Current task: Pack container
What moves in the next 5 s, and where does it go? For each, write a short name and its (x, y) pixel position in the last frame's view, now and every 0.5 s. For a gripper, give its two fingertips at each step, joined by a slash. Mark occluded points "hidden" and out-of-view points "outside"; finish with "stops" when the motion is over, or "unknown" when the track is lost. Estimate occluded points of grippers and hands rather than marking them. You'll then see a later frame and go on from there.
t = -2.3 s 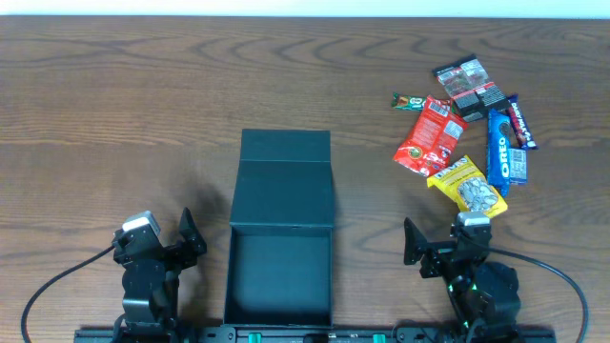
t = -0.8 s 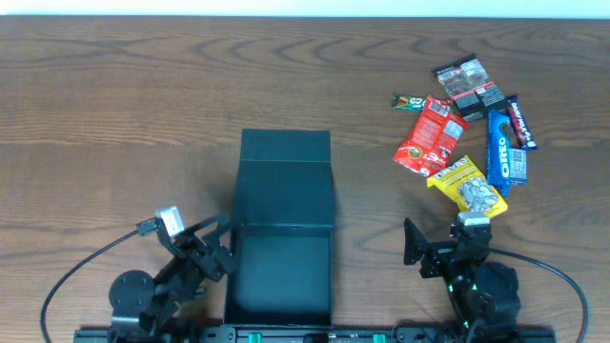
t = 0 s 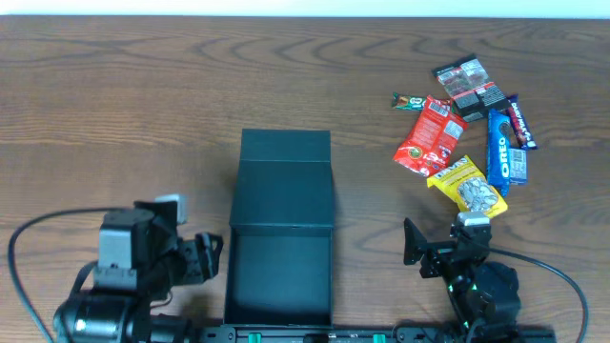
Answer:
dark box with open lid: (281, 228) (281, 228) (281, 228) (281, 206) (284, 165) (301, 141) (307, 134) stops
robot's left gripper: (192, 247)/(225, 245) (257, 236)/(265, 237) (290, 243)/(290, 243) (294, 223)/(294, 223) (294, 165)/(295, 165) (320, 139)/(321, 139) (315, 139)/(316, 139) (235, 147)/(236, 147) (220, 154)/(221, 154) (228, 139)/(229, 139) (219, 101)/(243, 98)
robot's right gripper: (408, 221)/(453, 217) (408, 221)/(453, 217) (408, 221)/(453, 217) (408, 221)/(453, 217) (408, 221)/(453, 217) (408, 221)/(453, 217) (408, 221)/(453, 217) (403, 219)/(445, 214) (393, 224)/(400, 212) (409, 152)/(439, 165) (455, 63)/(501, 77)

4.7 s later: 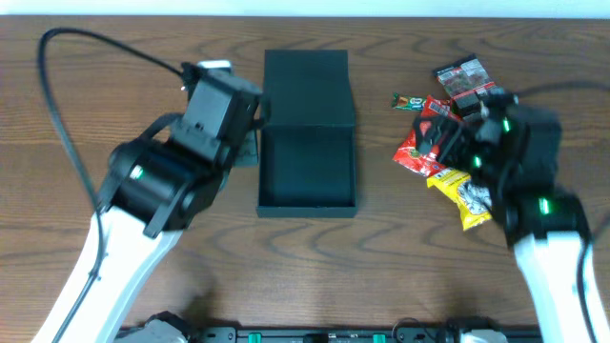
black snack packet: (470, 88) (470, 88) (470, 88) (473, 84) (496, 70) (489, 70) (372, 123) (313, 174) (297, 174) stops
robot's left gripper: (231, 124)/(232, 124) (212, 104)/(266, 97) (216, 104)/(269, 98) (215, 104)/(268, 97) (212, 102)/(265, 94) (183, 87)/(236, 77) (129, 89)/(181, 73) (96, 95)/(145, 73) (97, 91)/(147, 69) (108, 90)/(157, 68) (123, 93)/(169, 73)
robot's right gripper: (418, 118)/(458, 135) (464, 51)/(512, 57) (445, 82)/(487, 80) (464, 78)/(465, 78) (472, 64)/(472, 64) (514, 5)/(514, 5) (340, 101)/(340, 101) (298, 154)/(298, 154) (284, 156)/(303, 154) (323, 165)/(323, 165) (314, 184)/(314, 184)

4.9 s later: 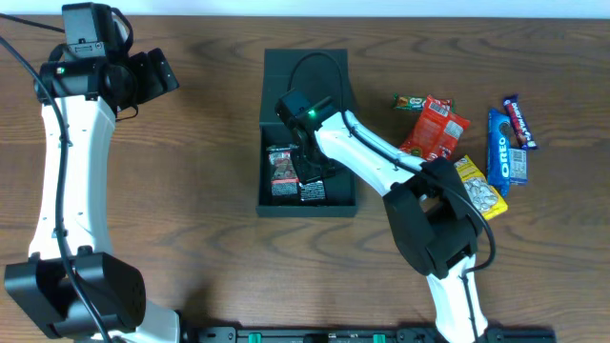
red snack packet: (431, 137) (431, 137) (431, 137) (431, 137) (431, 137) (433, 135) (436, 100) (367, 117) (312, 136) (297, 148) (298, 161)
robot's left gripper: (123, 93)/(169, 72) (124, 94)/(170, 74) (172, 138)/(217, 124) (194, 144)/(235, 130) (196, 142)/(236, 128) (196, 142)/(236, 128) (197, 138)/(236, 124) (171, 136)/(209, 118) (115, 146)/(150, 120) stops
robot's right gripper: (319, 178)/(319, 178) (306, 190)/(306, 190) (312, 166)/(312, 166) (405, 115)/(432, 116) (408, 129)/(435, 136) (428, 146)/(429, 146) (434, 101)/(434, 101) (348, 111)/(348, 111) (298, 152)/(298, 152) (295, 172)/(295, 172) (294, 181)/(294, 181)

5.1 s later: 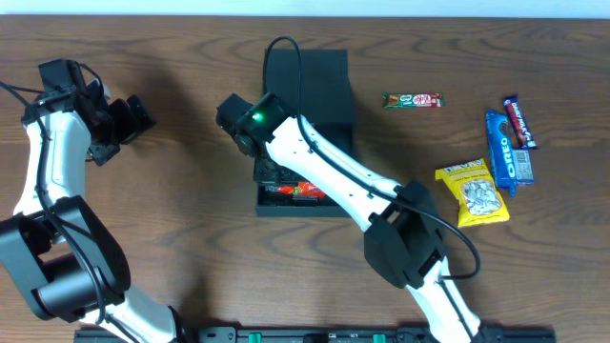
red snack packet: (298, 164) (295, 171) (291, 173) stops
yellow candy bag: (473, 192) (473, 192) (473, 192) (473, 192) (473, 192) (473, 192) (473, 192) (473, 192) (471, 192) (462, 176) (425, 131)
robot's left gripper: (117, 145)/(151, 119) (117, 145)/(151, 119) (117, 145)/(151, 119) (117, 145)/(151, 119) (117, 145)/(151, 120) (162, 131)/(199, 113) (196, 116)/(235, 104) (196, 115)/(235, 104) (196, 115)/(235, 104) (196, 114)/(235, 103) (183, 114)/(223, 102)
robot's right gripper: (293, 182)/(293, 182) (287, 181)/(289, 181) (291, 166)/(291, 166) (277, 172)/(277, 172) (284, 161)/(284, 161) (435, 96)/(435, 96) (452, 181)/(483, 178) (443, 197)/(477, 190) (453, 205)/(467, 200) (462, 179)/(462, 179) (426, 120)/(426, 120)

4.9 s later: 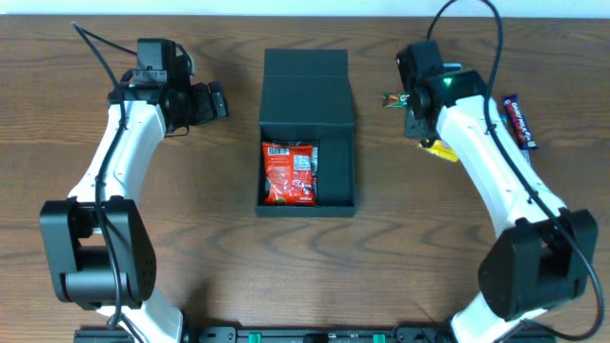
yellow candy bag: (444, 130) (351, 136) (310, 155) (294, 169) stops
robot's left gripper: (187, 114)/(227, 102) (142, 125)/(181, 106) (125, 131)/(162, 111) (125, 135)/(163, 115) (125, 135)/(163, 115) (125, 135)/(163, 115) (125, 135)/(163, 115) (125, 135)/(163, 115) (125, 135)/(163, 115) (125, 135)/(163, 115) (144, 133)/(183, 115)
robot's right gripper: (441, 127)/(441, 127) (340, 130)/(340, 130) (305, 164)/(305, 164) (291, 176)/(291, 176) (266, 169)/(279, 167) (271, 152)/(271, 152) (277, 167)/(277, 167) (272, 173)/(272, 173) (269, 165)/(269, 165) (374, 70)/(386, 65) (478, 116)/(506, 114)

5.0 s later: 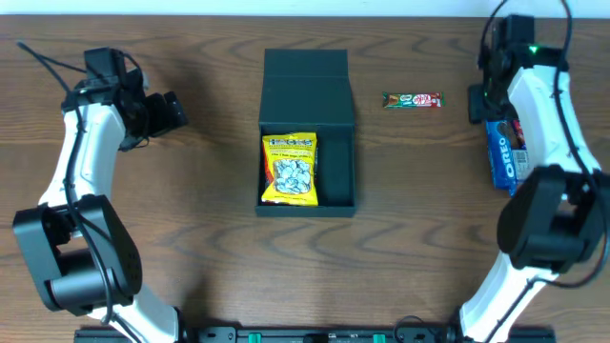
blue Oreo pack: (500, 152) (500, 152) (496, 153) (491, 149) (454, 117) (357, 134) (330, 165) stops
robot's left gripper: (144, 133)/(183, 115) (153, 133)/(191, 114) (155, 133)/(192, 114) stops
robot's right gripper: (478, 116)/(506, 114) (491, 130)/(518, 133) (481, 139)/(505, 141) (478, 143)/(494, 146) (441, 100)/(457, 101) (338, 123)/(355, 123) (320, 149)/(337, 150) (320, 161)/(336, 163) (315, 157)/(339, 158) (328, 152)/(330, 152) (346, 170)/(346, 170)

